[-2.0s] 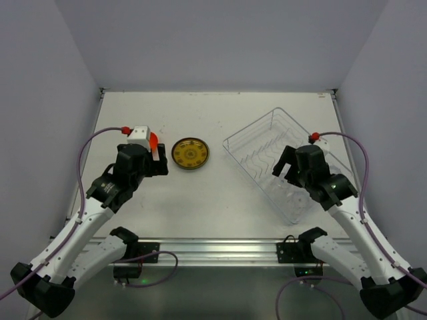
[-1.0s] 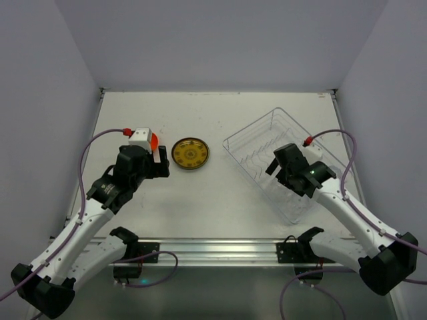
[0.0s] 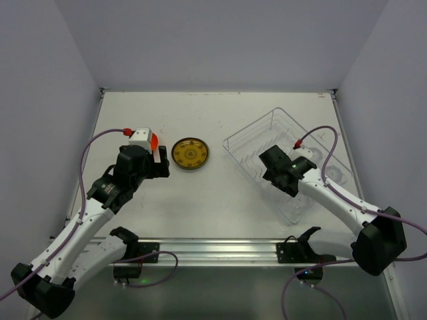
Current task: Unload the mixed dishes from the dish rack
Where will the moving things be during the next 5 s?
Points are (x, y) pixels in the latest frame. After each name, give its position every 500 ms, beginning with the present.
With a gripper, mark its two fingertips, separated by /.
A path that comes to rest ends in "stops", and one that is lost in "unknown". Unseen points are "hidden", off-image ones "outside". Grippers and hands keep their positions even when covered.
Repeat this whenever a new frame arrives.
clear drinking glass: (280, 189) (280, 189) (279, 176) (261, 148) (241, 155) (207, 151) (139, 168) (143, 175) stops
robot's left gripper: (143, 162)/(168, 162) (143, 162)/(168, 162) (157, 155)/(180, 157) (223, 159)/(227, 175) (237, 165)/(236, 171) (205, 133)/(206, 133) (151, 170)/(152, 170) (153, 179)/(155, 179) (138, 168)/(162, 167) (127, 138)/(153, 137) (127, 139)/(153, 138)
robot's right gripper: (273, 178)/(289, 188) (274, 178)/(289, 187) (277, 161)/(293, 169) (264, 148)/(274, 149) (247, 160)/(251, 153) (252, 142)/(271, 142) (263, 150)/(288, 152) (263, 152)/(287, 152) (262, 156)/(286, 156) (275, 163)/(298, 171) (294, 168)/(316, 182)

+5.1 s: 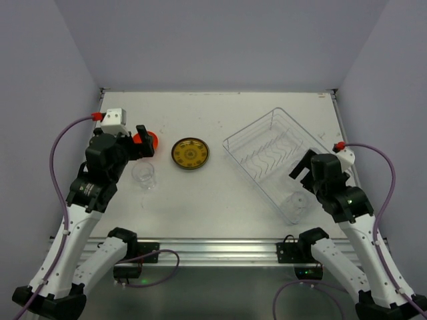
clear drinking glass: (296, 205) (296, 205) (296, 205) (296, 205) (296, 205) (294, 200) (280, 160) (260, 153) (238, 153) (205, 152) (172, 173)
robot's left gripper: (125, 138)/(152, 137) (126, 140)/(152, 138) (129, 141)/(155, 140) (130, 142)/(156, 141) (130, 142)/(155, 141) (137, 138)/(162, 138) (204, 140)/(212, 151) (236, 157)/(232, 176) (242, 172)/(242, 172) (204, 164)/(204, 164) (184, 180)/(184, 180)
robot's right gripper: (296, 170)/(317, 184) (292, 181)/(311, 198) (294, 187)/(311, 206) (286, 195)/(302, 209) (289, 196)/(302, 207) (288, 190)/(301, 201) (285, 159)/(297, 167) (266, 159)/(272, 158) (256, 164)/(260, 161) (272, 152)/(292, 156) (270, 155)/(293, 156)

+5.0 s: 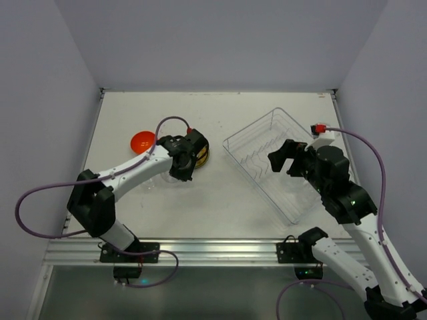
clear drinking glass: (296, 174) (296, 174) (296, 174) (296, 174) (296, 174) (296, 174) (296, 174) (296, 174) (295, 174) (291, 167) (280, 154)
robot's left gripper: (183, 180)/(183, 180) (180, 182)/(184, 184) (169, 163)/(191, 173) (149, 153)/(175, 159) (140, 155)/(167, 160) (146, 157)/(172, 162) (150, 158)/(175, 164) (152, 158)/(177, 165) (152, 157)/(177, 163) (163, 147)/(187, 154) (228, 157)/(235, 173)
robot's right gripper: (270, 155)/(293, 157) (269, 158)/(292, 159) (269, 156)/(292, 160) (285, 152)/(306, 164) (291, 161)/(312, 175) (292, 160)/(312, 174) (291, 160)/(309, 174) (291, 163)/(306, 175) (291, 164)/(304, 174) (288, 158)/(303, 167) (279, 148)/(292, 152)

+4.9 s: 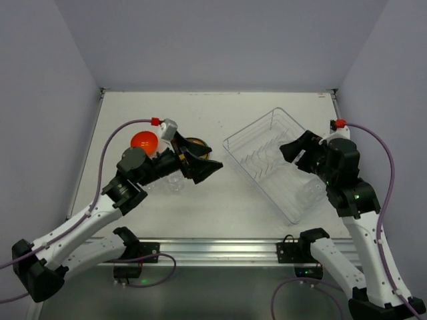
clear drinking glass: (282, 154) (271, 155) (265, 162) (264, 163) (245, 155) (210, 177) (204, 182) stops
robot's left gripper: (212, 150)/(222, 164) (243, 160)/(244, 180) (253, 177)/(251, 182) (255, 176)/(255, 176) (246, 162)/(246, 162) (209, 188)/(209, 188) (214, 191)/(214, 191) (207, 178)/(219, 190) (195, 149)/(218, 163) (161, 159)/(186, 168) (159, 167)/(183, 176)
robot's right gripper: (283, 148)/(297, 154) (275, 158)/(284, 153) (271, 167)/(276, 157) (270, 169)/(277, 159) (275, 164)/(291, 160) (294, 166)/(316, 169) (291, 170)/(314, 172) (288, 170)/(311, 173) (295, 162)/(316, 175) (314, 167)/(333, 185) (311, 173)/(330, 190)

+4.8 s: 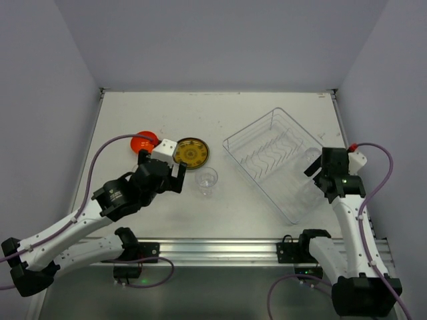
clear drinking glass: (311, 191) (311, 191) (311, 191) (309, 192) (299, 178) (287, 173) (275, 171) (263, 167) (229, 192) (219, 203) (220, 203)
robot's left gripper: (157, 166)/(182, 174) (161, 167)/(185, 176) (163, 167)/(187, 177) (165, 168)/(189, 178) (180, 161)/(201, 174) (230, 163)/(237, 181) (257, 177)/(253, 191) (260, 178)/(260, 178) (227, 197)/(227, 197) (225, 210)/(225, 210) (221, 202)/(234, 219)
robot's right gripper: (314, 174)/(333, 191) (307, 174)/(326, 190) (307, 178)/(321, 193) (305, 179)/(318, 193) (300, 171)/(313, 183) (279, 157)/(287, 160) (272, 167)/(275, 161) (273, 163)/(281, 156) (294, 153)/(313, 162) (296, 155)/(316, 164) (297, 155)/(318, 164)

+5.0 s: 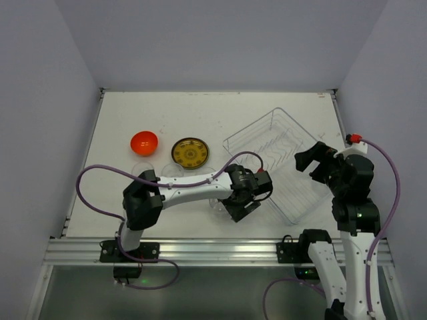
clear drinking glass: (310, 160) (310, 160) (310, 160) (310, 160) (310, 160) (287, 138) (255, 156) (250, 163) (202, 164) (178, 195) (181, 203)
robot's left gripper: (221, 202)/(234, 219) (210, 163)/(233, 179) (144, 154)/(171, 157) (147, 159)/(173, 163) (149, 159)/(174, 164) (184, 154)/(203, 163) (236, 169)/(234, 188) (244, 177)/(244, 177) (208, 168)/(208, 168) (182, 210)/(182, 210) (189, 209)/(189, 210)
robot's right gripper: (297, 155)/(318, 164) (304, 151)/(324, 165) (306, 142)/(326, 156) (305, 147)/(323, 160) (305, 152)/(319, 162) (294, 130)/(305, 139) (261, 158)/(261, 154) (258, 166)/(256, 160) (277, 149)/(296, 155) (282, 158)/(305, 164) (283, 158)/(306, 164)

